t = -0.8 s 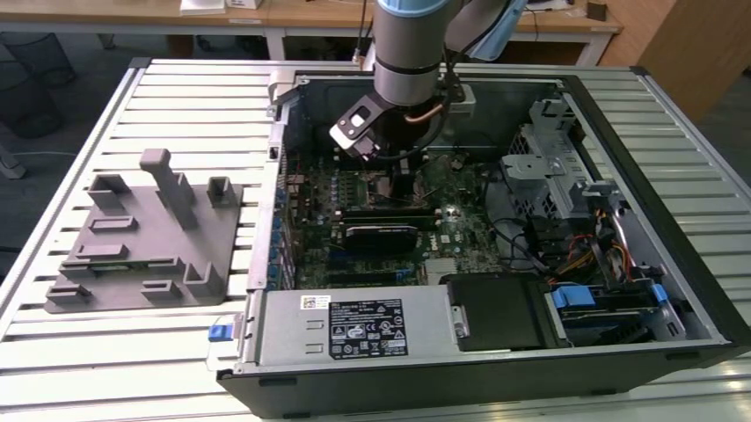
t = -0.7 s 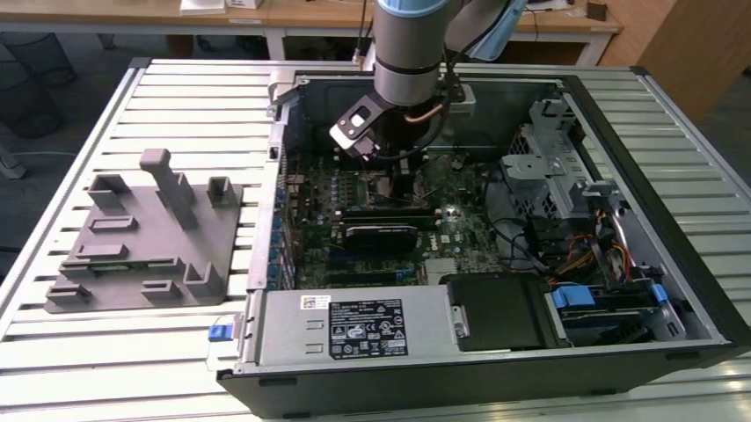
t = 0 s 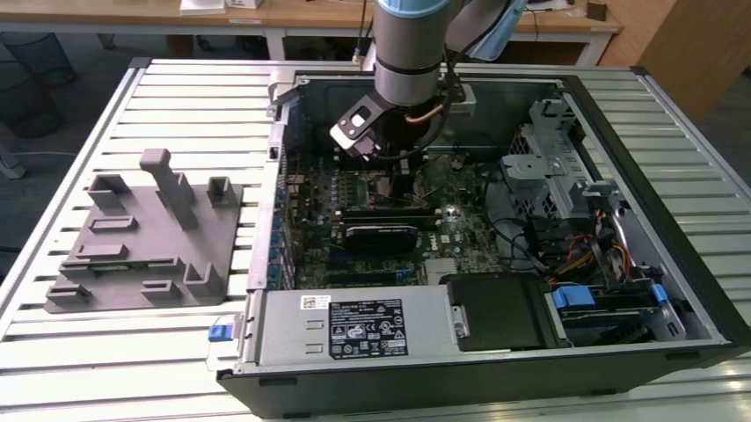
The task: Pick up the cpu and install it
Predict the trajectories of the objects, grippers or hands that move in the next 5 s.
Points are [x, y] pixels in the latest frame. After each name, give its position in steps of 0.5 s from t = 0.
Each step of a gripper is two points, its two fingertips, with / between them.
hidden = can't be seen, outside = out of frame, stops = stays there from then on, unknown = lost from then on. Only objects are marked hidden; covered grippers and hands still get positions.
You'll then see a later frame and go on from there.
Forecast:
gripper: [395, 203]/[392, 183] [395, 203]/[392, 182] [395, 204]/[392, 180] [395, 203]/[392, 179] [395, 200]/[393, 179] [395, 195]/[393, 183] [394, 189]/[394, 185] [394, 185]/[394, 185] stops

